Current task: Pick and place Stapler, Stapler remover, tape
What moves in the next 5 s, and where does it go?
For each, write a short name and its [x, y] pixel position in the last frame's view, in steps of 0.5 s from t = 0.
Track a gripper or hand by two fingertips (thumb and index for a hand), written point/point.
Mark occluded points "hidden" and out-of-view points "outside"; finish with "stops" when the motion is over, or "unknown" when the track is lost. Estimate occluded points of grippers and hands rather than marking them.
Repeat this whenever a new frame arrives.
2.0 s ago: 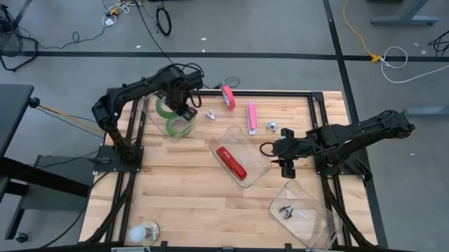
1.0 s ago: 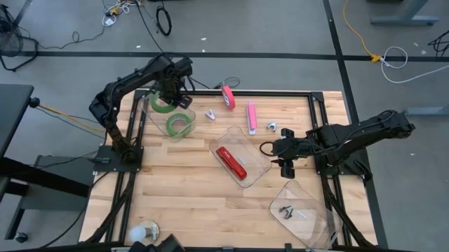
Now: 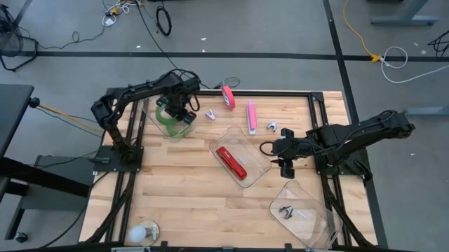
green tape roll: [167, 115] [175, 125] stops
robot's left gripper: [175, 119]/[179, 121] [177, 120]/[185, 124] [177, 118]/[186, 123] [194, 113]/[202, 119] [200, 115]/[207, 122] stops
robot's right gripper: [271, 162]/[272, 153] [271, 162]/[272, 153] [271, 162]/[272, 153] [270, 157]/[271, 149] [279, 146]/[281, 138] [285, 144]/[288, 133] stops

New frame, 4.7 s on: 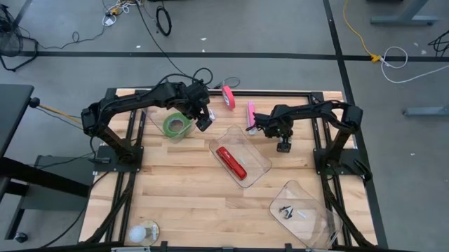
teal staple remover: hidden hidden hidden hidden hidden [286, 140] [283, 148] [279, 161] [280, 180] [287, 197] hidden
robot's right gripper: [288, 146]/[290, 132] [288, 145]/[289, 134] [288, 144]/[289, 136] [288, 143]/[289, 137] [291, 141]/[293, 135] [290, 143]/[292, 137] [288, 149]/[289, 142] [282, 164]/[281, 157] [283, 184]/[279, 177] [294, 200]/[288, 193] [300, 210]/[294, 203]

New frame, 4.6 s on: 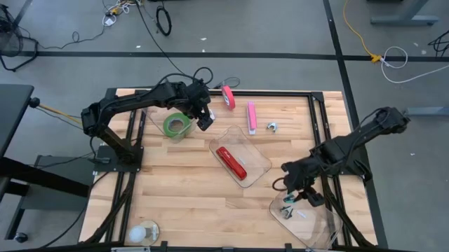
teal staple remover: [289, 200] hidden hidden hidden hidden hidden hidden [311, 219] stops
robot's left gripper: [202, 115]/[208, 122] [202, 115]/[209, 122] [202, 115]/[209, 122] [202, 115]/[209, 122] [202, 116]/[209, 123] [202, 116]/[209, 123] [210, 111]/[215, 120] [215, 113]/[217, 124] [209, 114]/[211, 125] [217, 119]/[218, 131] [224, 130]/[226, 141]
robot's right gripper: [295, 202]/[290, 195] [300, 211]/[295, 204] [306, 217]/[300, 210] [312, 223]/[306, 216] [312, 225]/[305, 215] [310, 225]/[302, 213] [297, 213]/[292, 203] [285, 191]/[283, 183] [281, 186]/[279, 180] [274, 177]/[273, 171] [274, 177]/[273, 171]

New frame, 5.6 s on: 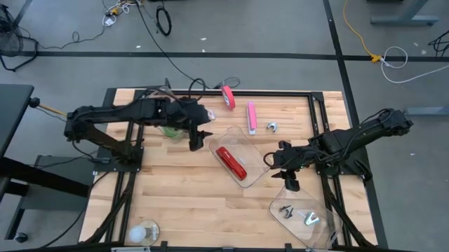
robot's left gripper: [210, 122]/[212, 134] [208, 121]/[211, 132] [208, 121]/[211, 132] [208, 121]/[211, 132] [208, 121]/[211, 132] [208, 116]/[210, 128] [210, 111]/[210, 123] [212, 112]/[209, 123] [210, 109]/[206, 119] [213, 103]/[210, 113] [217, 109]/[212, 118]
robot's right gripper: [272, 177]/[271, 169] [267, 163]/[268, 154] [271, 140]/[276, 129] [277, 126]/[283, 116] [273, 128]/[279, 119] [274, 133]/[280, 125] [272, 128]/[279, 120] [281, 130]/[285, 121] [287, 134]/[288, 123] stops

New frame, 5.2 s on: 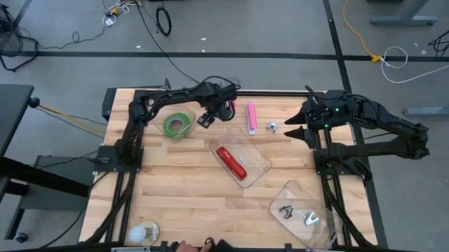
human hand: [210, 244]/[184, 241] [209, 240]/[184, 239] [208, 238]/[184, 237] [208, 237]/[184, 237] [206, 239]/[183, 237] [206, 239]/[182, 238] [203, 237]/[181, 237] [201, 239]/[180, 238] [199, 242]/[178, 240] [198, 241]/[177, 240] [198, 238]/[176, 238]
robot's left gripper: [218, 111]/[212, 119] [216, 113]/[210, 120] [215, 112]/[209, 120] [215, 112]/[209, 120] [214, 114]/[208, 121] [213, 116]/[207, 123] [211, 115]/[206, 122] [210, 115]/[206, 121] [209, 117]/[208, 119] [207, 116]/[205, 118] [208, 111]/[206, 113]

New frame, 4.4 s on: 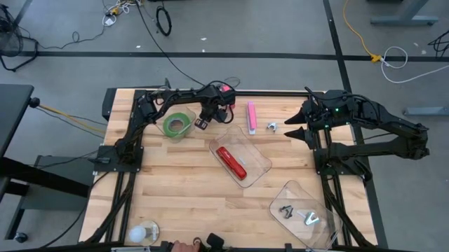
human hand: [198, 241]/[177, 241] [198, 239]/[176, 238] [197, 237]/[176, 236] [195, 237]/[175, 238] [194, 239]/[174, 241] [192, 241]/[173, 244] [192, 242]/[173, 244] [192, 242]/[173, 243] [197, 241]/[176, 243] [208, 243]/[182, 245] outside
robot's left gripper: [207, 116]/[206, 118] [207, 112]/[205, 115] [207, 109]/[205, 112] [205, 109]/[202, 115] [203, 112]/[200, 117] [203, 113]/[201, 115] [202, 114]/[202, 114] [202, 114]/[202, 114] [208, 107]/[208, 108] [227, 93]/[227, 93] [242, 95]/[242, 95]
robot's right gripper: [284, 135]/[285, 124] [284, 135]/[285, 124] [284, 135]/[285, 124] [284, 135]/[285, 124] [285, 135]/[285, 124] [285, 135]/[285, 123] [285, 135]/[285, 123] [285, 135]/[285, 123] [285, 135]/[285, 123] [282, 128]/[282, 116] [279, 117]/[282, 104]

